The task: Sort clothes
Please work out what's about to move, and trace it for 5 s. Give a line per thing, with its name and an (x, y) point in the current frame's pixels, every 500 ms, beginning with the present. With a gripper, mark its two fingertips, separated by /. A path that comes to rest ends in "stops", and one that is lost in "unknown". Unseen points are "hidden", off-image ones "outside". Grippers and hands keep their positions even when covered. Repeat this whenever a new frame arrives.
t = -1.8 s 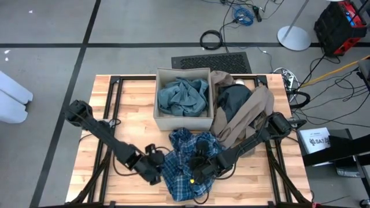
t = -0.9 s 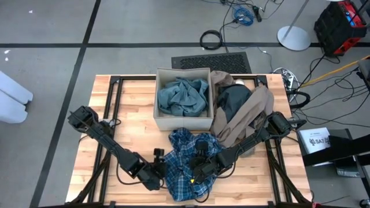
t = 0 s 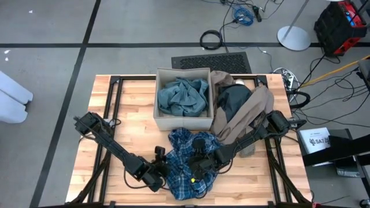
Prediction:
robot's left gripper: (171, 158)/(170, 164) (172, 155)/(173, 163) (174, 156)/(173, 165) (162, 160)/(159, 168) (164, 161)/(161, 169) (171, 154)/(169, 161) (182, 151)/(180, 159) (187, 152)/(186, 160) (185, 155)/(185, 163) (188, 154)/(189, 163) (191, 150)/(193, 159)
robot's right gripper: (190, 158)/(190, 157) (189, 156)/(189, 156) (189, 156)/(189, 156) (189, 156)/(189, 156) (189, 156)/(189, 156) (188, 157)/(188, 156) (184, 163)/(184, 163) (180, 166)/(180, 166) (183, 160)/(183, 160) (182, 159)/(182, 159) (179, 162)/(179, 161)

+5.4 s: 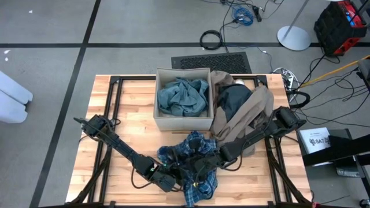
blue plaid shirt: (192, 166) (193, 164) (192, 164) (190, 162) (183, 132) (182, 99) (187, 84) (186, 89) (186, 94) stops
robot's left gripper: (193, 151)/(195, 159) (196, 153)/(197, 159) (195, 154)/(195, 158) (191, 152)/(192, 155) (179, 133)/(180, 136) (164, 77)/(167, 80) (184, 71)/(186, 73) (173, 80)/(175, 82) (179, 93)/(180, 95) (179, 99)/(180, 101) (179, 102)/(180, 104)
robot's right gripper: (182, 163)/(182, 161) (189, 162)/(189, 161) (190, 162)/(190, 161) (200, 159)/(198, 153) (221, 155)/(221, 149) (225, 158)/(226, 152) (231, 156)/(232, 149) (233, 156)/(235, 150) (229, 148)/(232, 142) (230, 141)/(233, 134) (230, 141)/(233, 134)

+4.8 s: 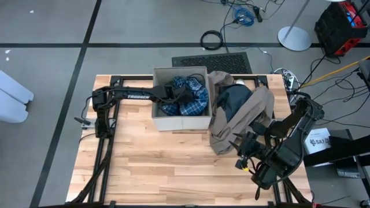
blue plaid shirt: (186, 96) (183, 97) (180, 96) (178, 96) (178, 101) (178, 103) (177, 103) (177, 102) (177, 102) (177, 100) (176, 97)
gray fabric bin: (182, 99) (179, 99) (175, 102) stops
teal garment: (182, 99) (179, 100) (173, 103) stops
robot's left gripper: (179, 101)/(180, 103) (176, 99)/(177, 102) (171, 89)/(174, 93) (163, 84)/(166, 90) (163, 96)/(164, 101) (160, 93)/(163, 98) (164, 96)/(165, 102) (162, 93)/(164, 99) (166, 92)/(167, 98) (163, 95)/(163, 101) (164, 92)/(165, 98)
robot's right gripper: (230, 140)/(233, 134) (229, 141)/(232, 135) (229, 142)/(232, 135) (228, 142)/(231, 136) (229, 143)/(232, 136) (225, 136)/(228, 130) (221, 114)/(226, 109) (186, 105)/(187, 98) (168, 95)/(168, 95) (171, 94)/(171, 94) (177, 97)/(177, 97)

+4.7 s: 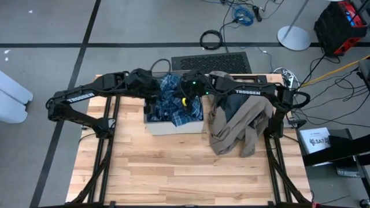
blue plaid shirt: (176, 100) (176, 95) (176, 94) (175, 96) (175, 96) (172, 91) (167, 89) (163, 88) (161, 88) stops
gray fabric bin: (173, 103) (174, 99) (173, 98) (172, 101) (172, 101) (169, 98) (162, 95) (158, 95) (157, 94) stops
teal garment: (172, 104) (172, 100) (171, 99) (169, 102) (169, 102) (166, 98) (160, 95) (155, 94) (154, 94) stops
robot's left gripper: (162, 91)/(162, 98) (164, 93)/(165, 99) (165, 93)/(165, 100) (167, 97)/(167, 104) (183, 107)/(183, 113) (173, 94)/(176, 99) (162, 96)/(165, 100) (165, 95)/(167, 100) (156, 91)/(159, 96) (167, 120)/(166, 127) (169, 135)/(168, 142)
robot's right gripper: (174, 95)/(174, 95) (178, 94)/(178, 94) (184, 96)/(184, 96) (183, 90)/(184, 84) (200, 86)/(202, 79) (209, 90)/(210, 83) (210, 90)/(211, 84) (206, 92)/(207, 86) (193, 87)/(194, 86) (186, 83)/(186, 83) (188, 84)/(188, 84)

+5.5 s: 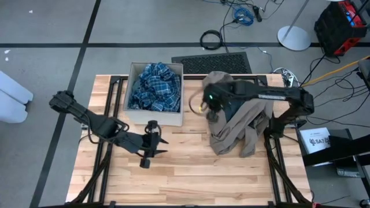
taupe trousers: (238, 116) (238, 116) (231, 122) (224, 128) (218, 136) (217, 149) (216, 155) (216, 155) (216, 155) (215, 153) (212, 151)
dark slate-blue garment: (234, 101) (234, 101) (228, 107) (222, 112) (217, 118) (213, 127) (212, 131) (212, 131) (212, 131) (219, 124) (232, 110)
robot's left gripper: (169, 143)/(167, 151) (180, 150)/(178, 157) (188, 158)/(187, 165) (189, 155)/(188, 163) (188, 154)/(187, 162) (188, 154)/(186, 162) (185, 153)/(184, 160) (187, 146)/(187, 153) stops
robot's right gripper: (208, 107)/(208, 107) (228, 147)/(228, 147) (234, 143)/(233, 134) (220, 140)/(221, 138) (191, 158)/(191, 158) (206, 154)/(206, 150) (234, 159)/(236, 150) (209, 129)/(212, 122) (200, 126)/(203, 121) (203, 135)/(203, 135) (207, 114)/(207, 114)

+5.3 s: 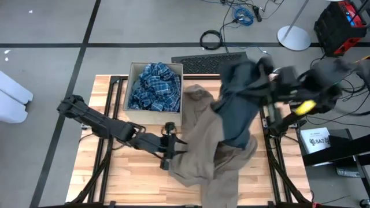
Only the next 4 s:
taupe trousers: (211, 149) (218, 145) (225, 142) (226, 141) (225, 142) (225, 142) (222, 147) (212, 159) (205, 164)
dark slate-blue garment: (239, 102) (256, 88) (272, 73) (274, 71) (273, 73) (273, 73) (265, 85) (247, 117) (236, 143)
robot's left gripper: (187, 144)/(186, 152) (172, 122)/(171, 132) (188, 153)/(187, 161) (176, 140)/(179, 147) (185, 139)/(188, 145) (191, 137)/(194, 144) (190, 136)/(190, 136) (180, 119)/(180, 119) (169, 125)/(169, 125)
robot's right gripper: (235, 92)/(235, 92) (297, 43)/(297, 43) (287, 37)/(287, 37) (290, 37)/(290, 37) (287, 39)/(287, 39) (285, 41)/(285, 41) (278, 48)/(278, 48) (248, 134)/(245, 129) (230, 120)/(230, 114)

